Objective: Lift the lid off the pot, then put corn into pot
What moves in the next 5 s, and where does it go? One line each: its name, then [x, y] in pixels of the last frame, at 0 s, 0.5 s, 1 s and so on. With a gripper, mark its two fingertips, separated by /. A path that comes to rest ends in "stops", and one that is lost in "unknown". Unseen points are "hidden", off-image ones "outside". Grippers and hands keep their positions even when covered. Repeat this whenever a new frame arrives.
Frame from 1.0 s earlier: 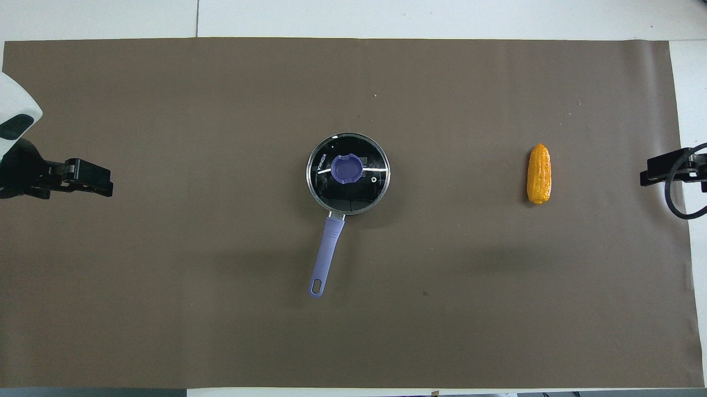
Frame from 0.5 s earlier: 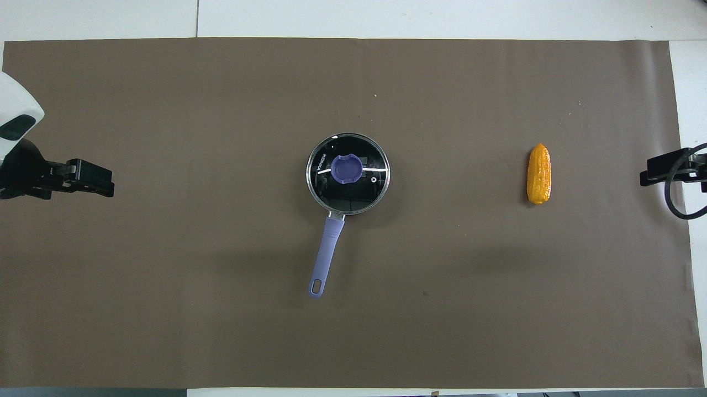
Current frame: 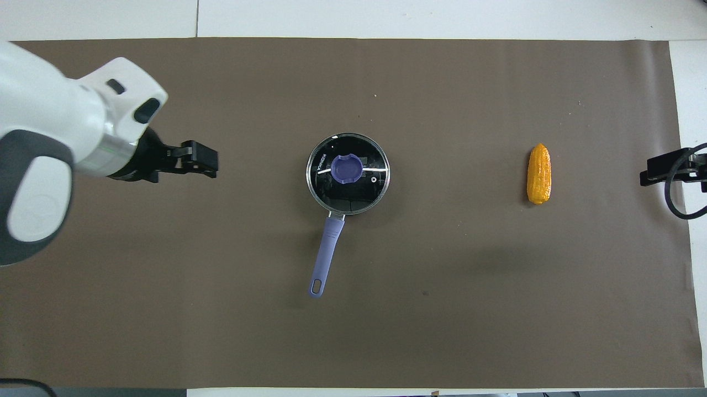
glass lid with purple knob: [348, 173] [348, 173] [348, 173] [348, 173] [348, 173] [348, 173] [348, 173] [348, 173] [349, 170] [309, 161] [148, 138]
yellow corn cob: [539, 174] [539, 174] [539, 174] [539, 174] [539, 174] [539, 174] [539, 174] [538, 174] [539, 171] [530, 156] [448, 144]
robot's left gripper: [209, 170]/[156, 175] [349, 158]/[303, 162] [368, 167]/[324, 168] [367, 167]/[324, 166] [368, 168]/[324, 168] [367, 170]/[324, 169] [363, 170]/[329, 169] [362, 170]/[331, 170] [362, 168]/[332, 169] [322, 154]/[288, 158] [154, 128]/[118, 133]
robot's right gripper: [703, 185]/[645, 179] [703, 185]/[645, 179] [703, 185]/[645, 179] [680, 177]/[624, 174] [587, 160]/[543, 161] [560, 180]/[522, 181] [557, 179]/[526, 180] [547, 179]/[530, 179] [550, 178]/[533, 179] [540, 161]/[521, 162] [459, 150]/[439, 149]

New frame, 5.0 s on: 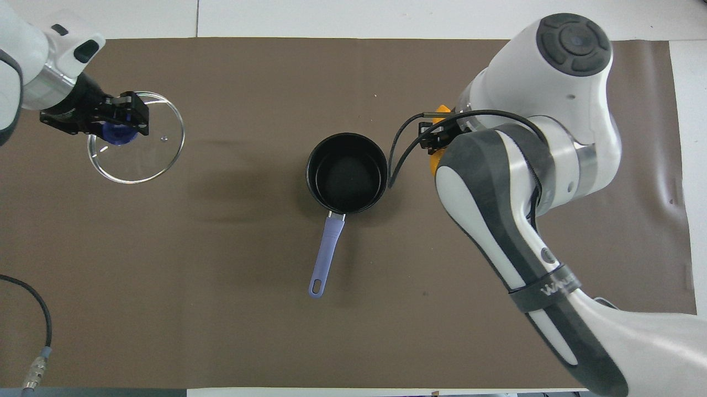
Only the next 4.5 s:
glass lid with purple knob: [136, 137] [120, 170] [126, 181] [128, 183] stops
yellow corn cob: [442, 143] [352, 171] [349, 180] stops
robot's left gripper: [142, 129]/[107, 134] [124, 163]/[95, 168] [130, 178]/[103, 181] [132, 178]/[104, 180] [134, 180]/[106, 181] [133, 170]/[93, 170] [113, 144]/[60, 146] [102, 199]/[46, 201] [96, 189]/[37, 190] [101, 191]/[43, 191]
robot's right gripper: [452, 150]/[431, 149] [365, 175]/[346, 174] [359, 183]/[341, 182] [368, 180]/[337, 178] [411, 151]/[368, 146] [597, 123]/[539, 119] [642, 164]/[584, 162] [676, 168]/[614, 172] [694, 168]/[632, 170] [697, 174]/[635, 175]

